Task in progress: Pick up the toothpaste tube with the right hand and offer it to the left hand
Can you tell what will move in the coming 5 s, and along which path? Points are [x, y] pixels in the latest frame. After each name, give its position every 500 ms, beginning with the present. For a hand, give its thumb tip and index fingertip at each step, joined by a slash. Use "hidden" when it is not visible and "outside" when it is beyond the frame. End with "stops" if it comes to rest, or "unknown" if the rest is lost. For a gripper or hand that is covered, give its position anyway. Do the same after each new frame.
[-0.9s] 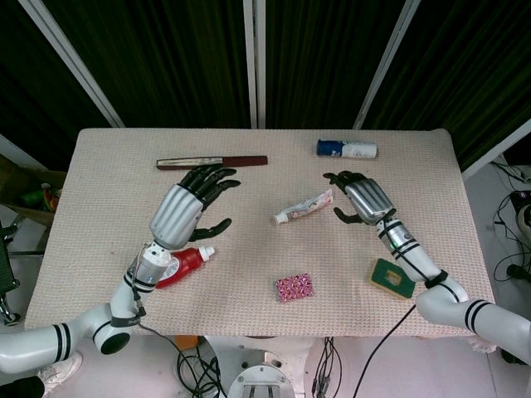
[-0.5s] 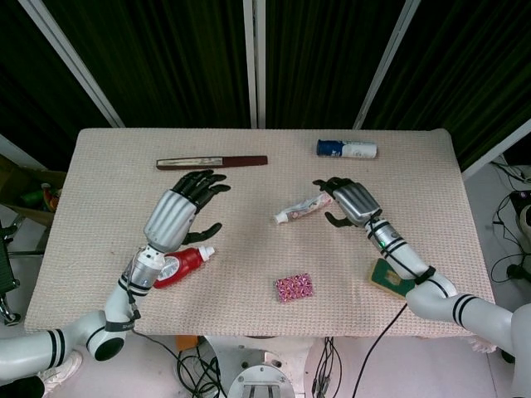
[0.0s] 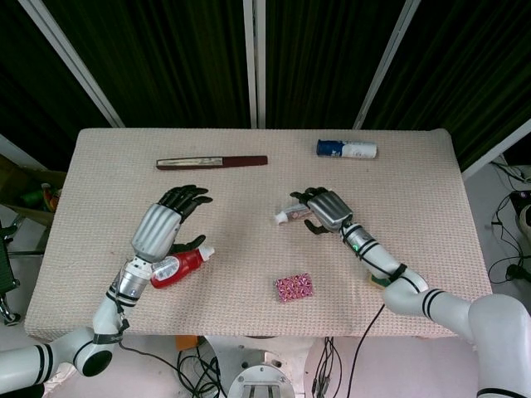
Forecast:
white toothpaste tube: [304, 206] [313, 216] [316, 220] [316, 221] [317, 221] [321, 224] [319, 220] [308, 214] [282, 214] [266, 217] [262, 220]
left robot hand: [205, 236]/[212, 199] [201, 238]/[208, 201] [198, 238]/[204, 201] [195, 238]/[201, 201] [190, 239]/[195, 201] [192, 238]/[197, 200] [191, 238]/[196, 199] [204, 239]/[212, 199] [227, 232]/[238, 197] [235, 224]/[246, 197] [232, 219]/[241, 199]
right robot hand: [304, 221]/[290, 194] [316, 235]/[300, 209] [326, 237]/[310, 210] [322, 232]/[305, 202] [321, 231]/[307, 209] [324, 226]/[318, 215] [321, 223]/[319, 215] [309, 216]/[311, 211] [283, 216]/[286, 209] [268, 220]/[271, 213] [265, 223]/[267, 216]

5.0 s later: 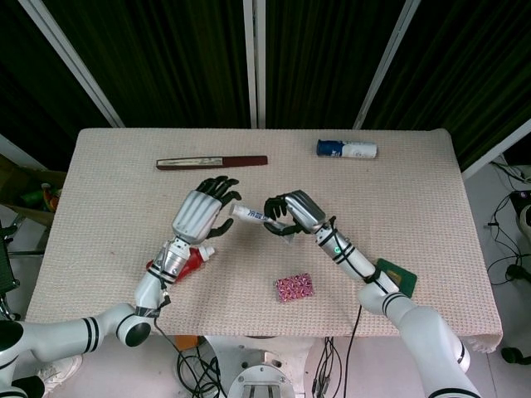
white toothpaste tube: [262, 220] [262, 221] [261, 221] [260, 221] [260, 222] [263, 224] [264, 228] [262, 231] [261, 232] [278, 223] [291, 217]
left robot hand: [232, 219]/[241, 199] [233, 219]/[241, 201] [233, 217]/[240, 203] [233, 216]/[239, 204] [232, 217]/[238, 205] [230, 219]/[236, 207] [229, 220]/[236, 209] [230, 217]/[236, 212] [229, 216]/[241, 203] [200, 210]/[208, 187] [178, 206]/[182, 177]
right robot hand: [265, 223]/[267, 216] [265, 224]/[267, 217] [263, 225]/[265, 217] [262, 225]/[265, 218] [262, 227]/[264, 219] [263, 229]/[266, 221] [264, 232]/[266, 224] [262, 236]/[264, 229] [261, 236]/[263, 229] [279, 226]/[281, 220] [293, 219]/[294, 213]

